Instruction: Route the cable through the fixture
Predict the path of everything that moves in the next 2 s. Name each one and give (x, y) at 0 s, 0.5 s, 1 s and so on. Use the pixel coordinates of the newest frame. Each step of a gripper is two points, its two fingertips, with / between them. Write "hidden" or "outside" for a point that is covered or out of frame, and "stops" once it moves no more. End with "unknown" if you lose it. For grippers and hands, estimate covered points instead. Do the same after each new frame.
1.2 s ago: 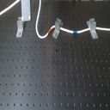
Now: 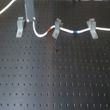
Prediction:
white cable with red and blue tape: (46, 34) (47, 33) (48, 33) (49, 30) (51, 27)
robot gripper: outside outside (19, 12)/(18, 10) (16, 18)/(15, 15) (13, 21)/(13, 18)

